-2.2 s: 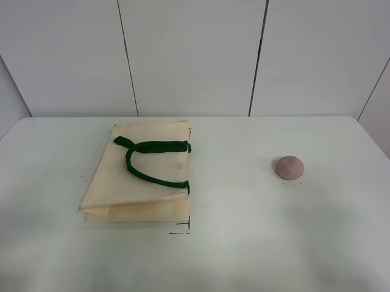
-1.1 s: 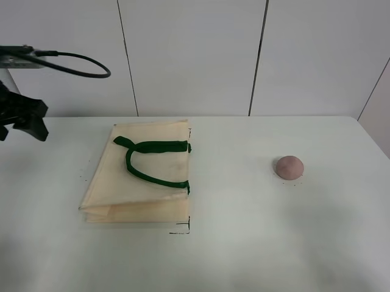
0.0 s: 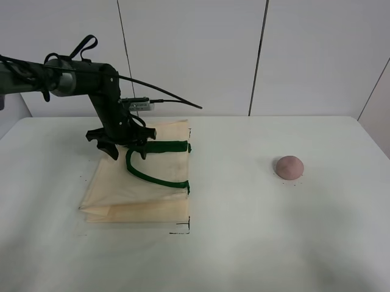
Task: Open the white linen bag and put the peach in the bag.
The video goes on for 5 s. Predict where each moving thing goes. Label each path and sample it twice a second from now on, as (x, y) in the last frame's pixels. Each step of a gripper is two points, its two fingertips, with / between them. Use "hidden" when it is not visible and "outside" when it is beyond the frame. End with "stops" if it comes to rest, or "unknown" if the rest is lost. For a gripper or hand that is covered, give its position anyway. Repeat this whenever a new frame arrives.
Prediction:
white linen bag with green handles: (141, 173) (141, 173) (141, 171) (140, 166) (140, 160) (141, 156) stops
pink peach: (289, 168) (289, 168) (289, 168) (289, 168) (289, 168) (289, 168) (289, 168) (287, 161) (280, 144) (218, 88) (184, 122)
left gripper: (115, 159)/(144, 159) (121, 167)/(138, 167) (128, 155)/(131, 155) (120, 93)/(124, 93) (116, 61)/(119, 61) (114, 48)/(118, 49) (113, 47)/(118, 48) (113, 47)/(118, 48) (113, 47)/(118, 48) (111, 42)/(115, 43) (111, 42)/(115, 43)
right gripper: outside outside outside outside outside (328, 160)/(366, 160) (284, 160)/(321, 156) (276, 161)/(299, 154) (275, 143)/(284, 134) (212, 88)/(223, 76) (176, 113)/(197, 106)

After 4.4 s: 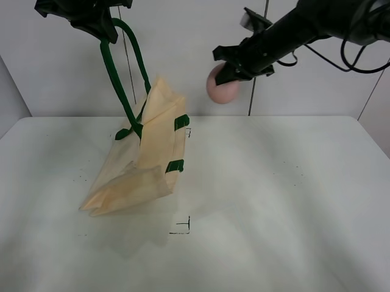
white linen bag with green handles: (143, 154) (143, 156) (143, 157) (144, 157) (144, 157) (144, 157) (144, 157) (144, 157) (144, 161) (144, 170) (144, 171)
pink peach: (222, 84) (188, 118) (154, 152) (152, 156) (152, 156) (152, 156) (152, 156) (152, 156) (152, 156) hidden hidden
left gripper: (111, 42)/(115, 43) (111, 42)/(115, 43) (111, 42)/(115, 43) (111, 42)/(115, 43) (111, 42)/(115, 43) (111, 42)/(115, 43) (111, 42)/(115, 43) (111, 42)/(115, 43) (117, 62)/(121, 62) (128, 108)/(138, 108) (108, 124)/(135, 125)
right gripper: (216, 85)/(227, 72) (180, 110)/(200, 102) (144, 135)/(173, 132) (187, 120)/(221, 111) (238, 114)/(273, 109) (282, 108)/(318, 107) (324, 173)/(353, 175) (372, 250)/(389, 255) outside outside outside

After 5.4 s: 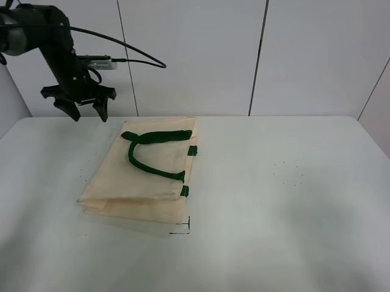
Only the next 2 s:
left gripper: (77, 121)/(105, 122) (42, 126)/(74, 126) (0, 153)/(13, 153) outside outside

